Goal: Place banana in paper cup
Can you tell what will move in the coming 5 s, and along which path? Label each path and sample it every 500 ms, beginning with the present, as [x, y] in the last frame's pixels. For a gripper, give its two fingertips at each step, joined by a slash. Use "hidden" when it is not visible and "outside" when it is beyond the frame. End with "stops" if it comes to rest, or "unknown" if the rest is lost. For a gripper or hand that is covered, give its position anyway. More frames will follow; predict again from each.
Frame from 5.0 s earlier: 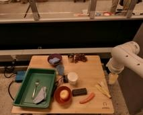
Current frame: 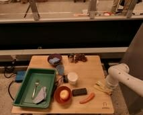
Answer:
peeled yellow banana: [103, 88] [100, 87] [97, 86] [95, 85] [92, 84] [89, 83] [86, 82] [84, 81] [81, 80] [78, 78] [76, 77]
robot's right gripper: [105, 93]/[104, 87] [105, 88]/[105, 87] [103, 85]/[102, 84] [97, 80]/[97, 79] [93, 77]/[92, 76] [88, 77]/[88, 76] [85, 77]/[84, 76] [82, 77]/[82, 76] [81, 78]/[81, 76] [81, 78]/[80, 77] [80, 78]/[79, 77]

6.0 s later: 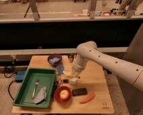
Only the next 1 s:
robot's right gripper: [73, 77]/[72, 74] [76, 80]/[70, 69] [79, 80]/[71, 67]

